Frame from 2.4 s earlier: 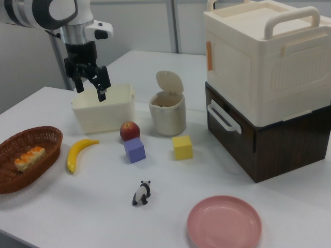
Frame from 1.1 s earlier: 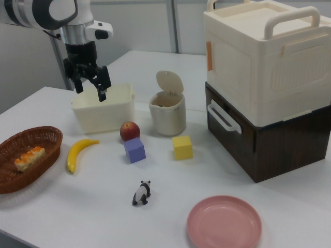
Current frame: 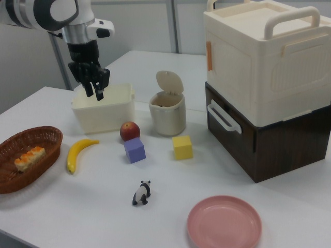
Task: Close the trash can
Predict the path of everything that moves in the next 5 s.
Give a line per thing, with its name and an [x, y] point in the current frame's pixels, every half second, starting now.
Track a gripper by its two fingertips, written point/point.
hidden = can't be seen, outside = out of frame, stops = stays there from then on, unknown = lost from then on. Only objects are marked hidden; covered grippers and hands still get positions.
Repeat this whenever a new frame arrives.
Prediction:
black robot gripper: [90, 96]/[100, 99] [111, 84]/[117, 86] [132, 72]/[134, 74] [144, 65]/[146, 67] [157, 58]/[158, 60] [165, 56]/[166, 59] [170, 58]/[171, 61] [166, 66]/[167, 68] [165, 63]/[166, 66] [166, 59]/[167, 61] [166, 56]/[167, 59]

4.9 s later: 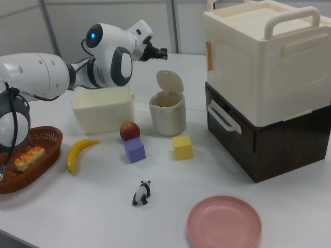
small cream trash can: [168, 105] [168, 105] [168, 105] [168, 106] [168, 107] [168, 107] [168, 110] [168, 113] stops
black robot gripper: [166, 55]/[167, 58] [167, 59]/[168, 62] [169, 63]/[170, 65] [168, 66]/[169, 69] [167, 69]/[169, 72] [167, 74]/[168, 77] [165, 84]/[166, 87] [164, 95]/[165, 97] [164, 98]/[165, 101] [164, 97]/[165, 99] [165, 87]/[166, 90]

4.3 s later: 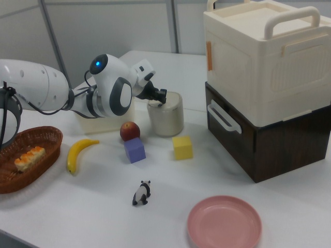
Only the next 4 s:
black robot gripper: [163, 100]/[164, 103] [165, 91]/[166, 93] [161, 84]/[162, 87] [130, 92]/[132, 93] [104, 96]/[109, 98] [94, 91]/[111, 95] [87, 87]/[112, 94] stops

